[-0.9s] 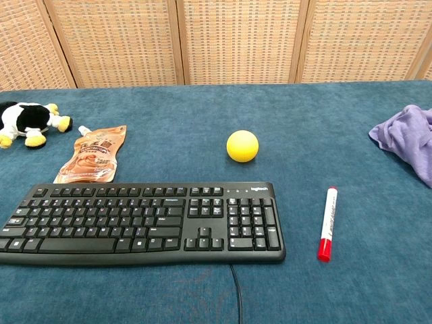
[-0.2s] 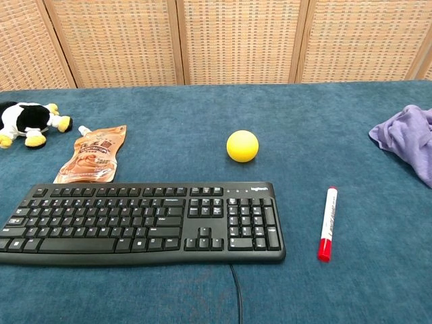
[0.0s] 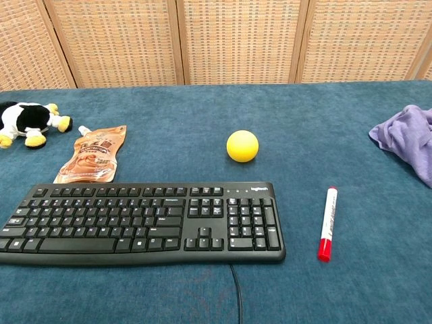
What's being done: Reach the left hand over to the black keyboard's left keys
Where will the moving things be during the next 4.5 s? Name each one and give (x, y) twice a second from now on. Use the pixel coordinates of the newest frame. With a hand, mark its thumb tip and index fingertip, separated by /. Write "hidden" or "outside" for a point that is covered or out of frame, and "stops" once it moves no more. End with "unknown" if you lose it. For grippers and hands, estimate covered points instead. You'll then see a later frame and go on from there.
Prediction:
left robot hand: outside outside outside outside (0, 255)/(14, 215) (0, 263)/(25, 229) (0, 262)/(29, 229) (0, 263)/(32, 230) (0, 261)/(36, 227) (0, 211)/(35, 169)

